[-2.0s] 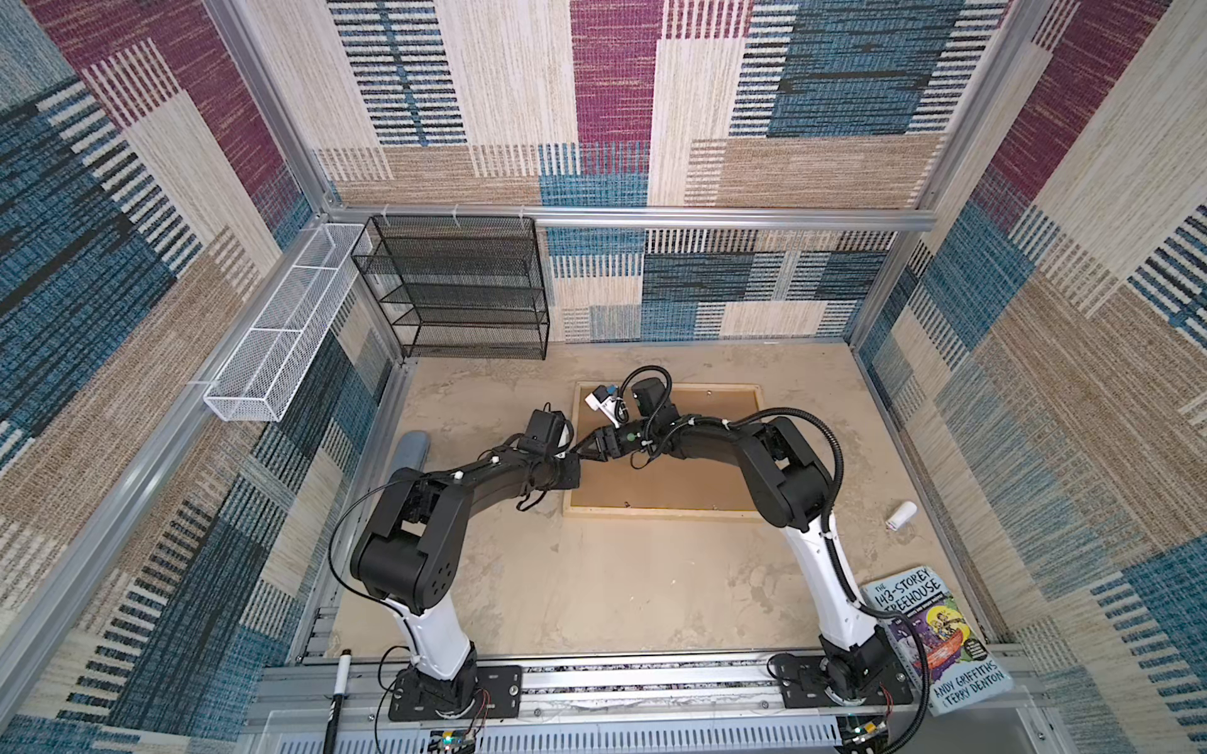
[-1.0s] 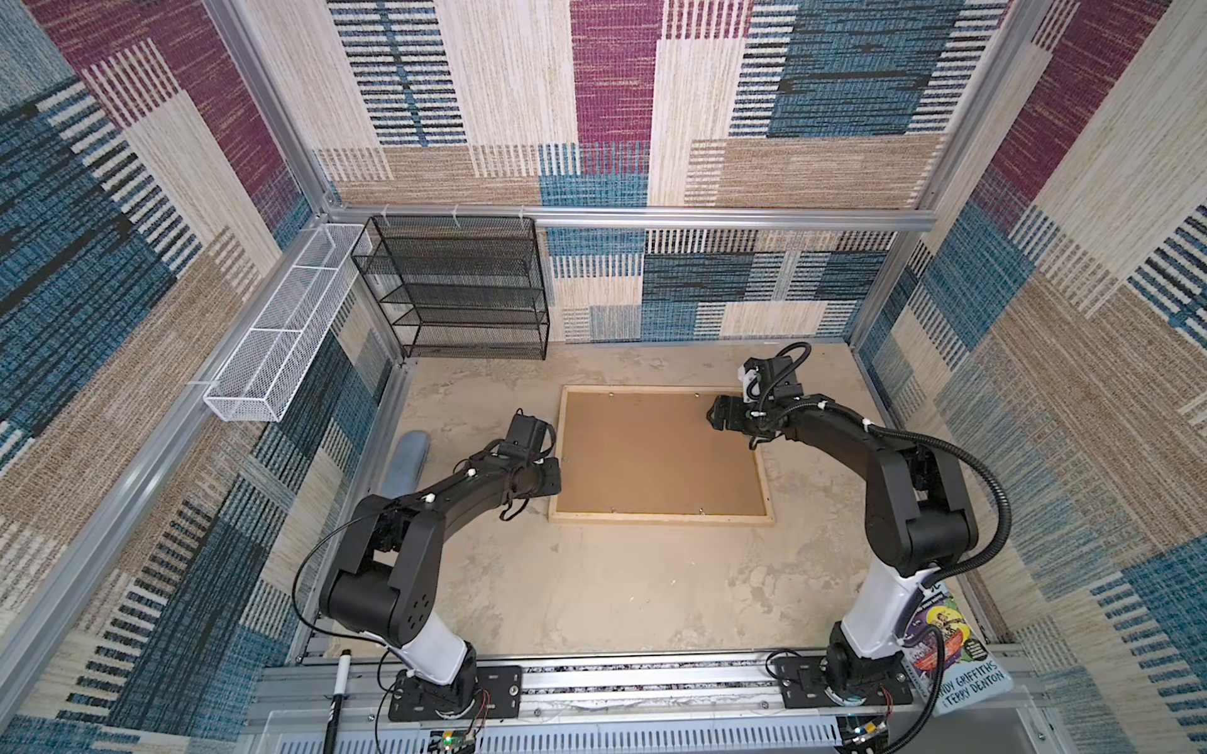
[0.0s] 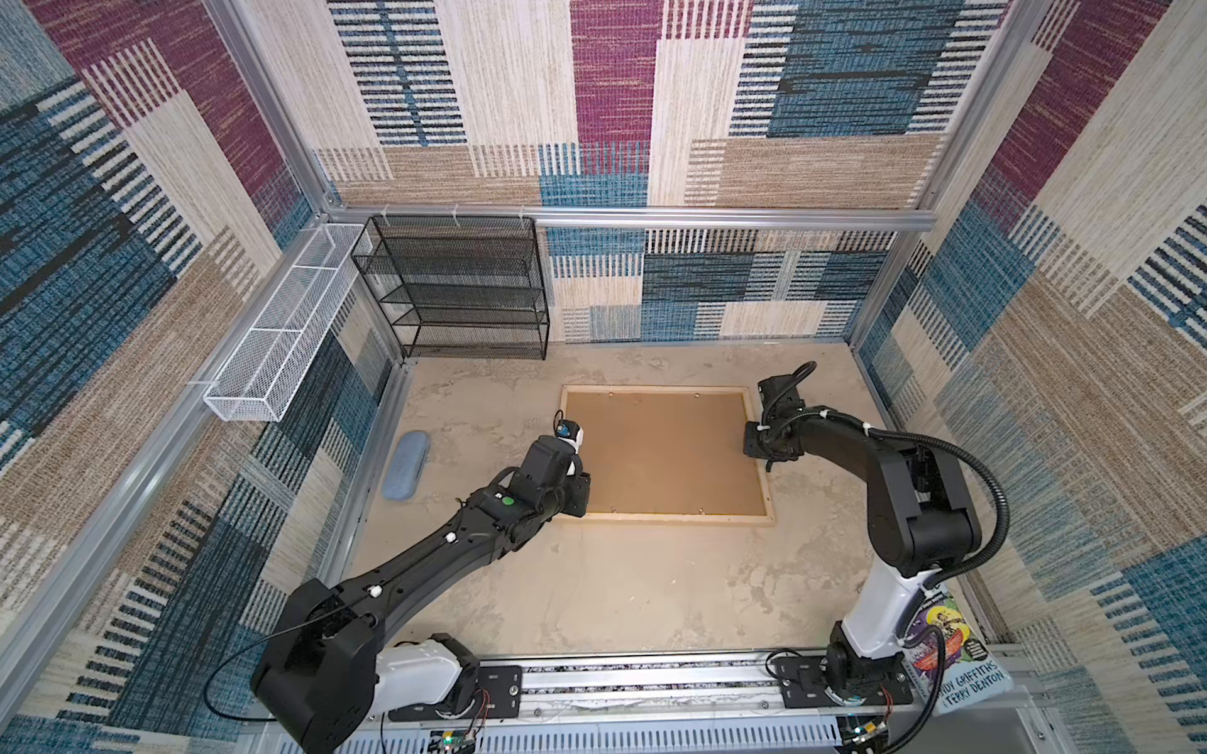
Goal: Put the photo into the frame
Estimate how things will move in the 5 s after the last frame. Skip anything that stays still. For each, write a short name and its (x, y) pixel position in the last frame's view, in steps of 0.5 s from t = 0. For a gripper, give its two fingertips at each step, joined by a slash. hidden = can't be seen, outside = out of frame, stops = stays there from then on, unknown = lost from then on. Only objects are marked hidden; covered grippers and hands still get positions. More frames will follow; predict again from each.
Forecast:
wooden picture frame with photo: (660, 452) (661, 447) (667, 427) (673, 422) (671, 424) (669, 421) (667, 415) (666, 409) (653, 407) (643, 411) (639, 420)
robot's left gripper: (569, 476)/(588, 481) (599, 483)/(617, 493) (649, 502)/(665, 520) (656, 486)/(679, 513) (669, 472)/(688, 495) (672, 476)/(679, 487) (672, 469)/(679, 480) (667, 460)/(675, 472) (664, 441)/(673, 453) (661, 416)/(671, 428) (664, 396)/(675, 406)
robot's right gripper: (752, 446)/(766, 448) (756, 450)/(762, 450) (764, 410)/(770, 411) (771, 405)/(777, 405) (770, 408)/(777, 409) (770, 410)/(777, 411) (765, 394)/(793, 397) (828, 383)/(861, 394) (819, 394)/(850, 405) (816, 394)/(846, 405) (811, 398)/(840, 408)

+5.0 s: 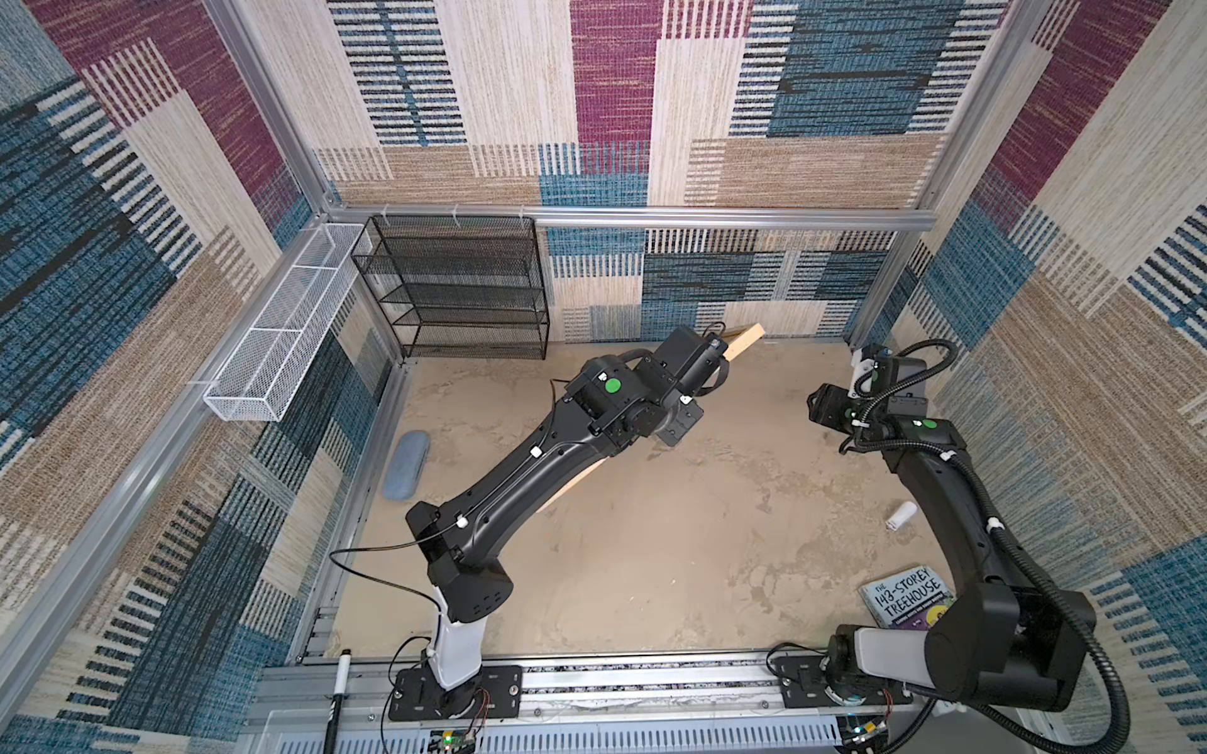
wooden picture frame with photo: (639, 420) (653, 439) (633, 433) (639, 432) (647, 451) (652, 462) (654, 477) (654, 477) (655, 477) stops
robot's left gripper: (664, 395)/(675, 405) (665, 379)/(678, 386) (636, 363)/(648, 366) (596, 364)/(607, 363) (579, 407)/(589, 404) (579, 421)/(591, 418) (573, 426)/(586, 422) (547, 473)/(558, 470) (555, 526)/(561, 525) (599, 542)/(605, 542) (633, 536)/(643, 537)
robot's right gripper: (811, 399)/(840, 409) (807, 399)/(836, 408) (794, 413)/(822, 422) (768, 432)/(794, 444) (757, 441)/(779, 453) (751, 445)/(773, 457) (739, 449)/(761, 460) (750, 434)/(762, 439) (746, 420)/(751, 422) (684, 399)/(689, 400) (648, 410)/(652, 410)

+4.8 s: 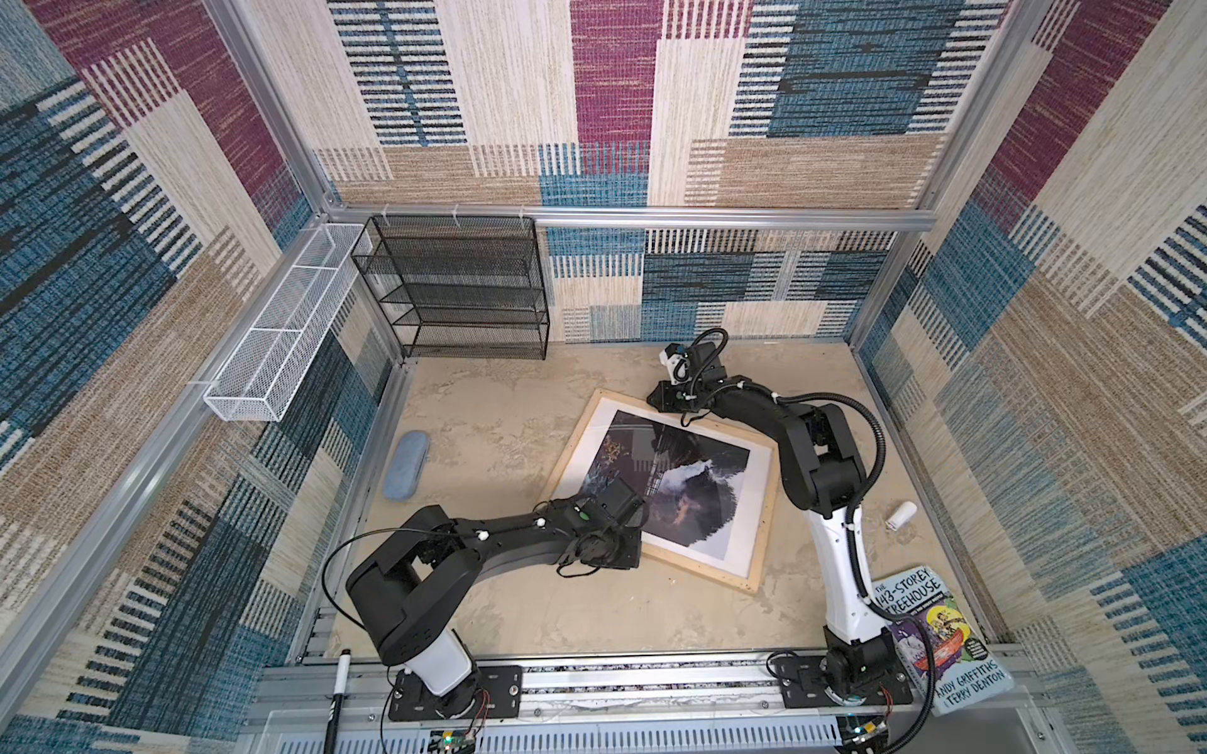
robot's left gripper: (626, 554)/(632, 555) (639, 480)/(651, 482) (627, 386)/(635, 386) (616, 392)/(625, 391) (596, 422)/(600, 422) (558, 473)/(563, 473) (552, 534)/(559, 534) (516, 458)/(545, 454) (431, 450)/(483, 438) (442, 479)/(488, 470) (450, 455)/(494, 450)
robot's right gripper: (647, 402)/(652, 402) (669, 406)/(674, 406) (691, 527)/(695, 526) (679, 583)/(684, 582) (703, 566)/(707, 567) (728, 520)/(732, 521) (728, 494)/(732, 495) (750, 407)/(778, 415) (794, 392)/(843, 406) (795, 429)/(843, 435) (774, 443)/(820, 442)

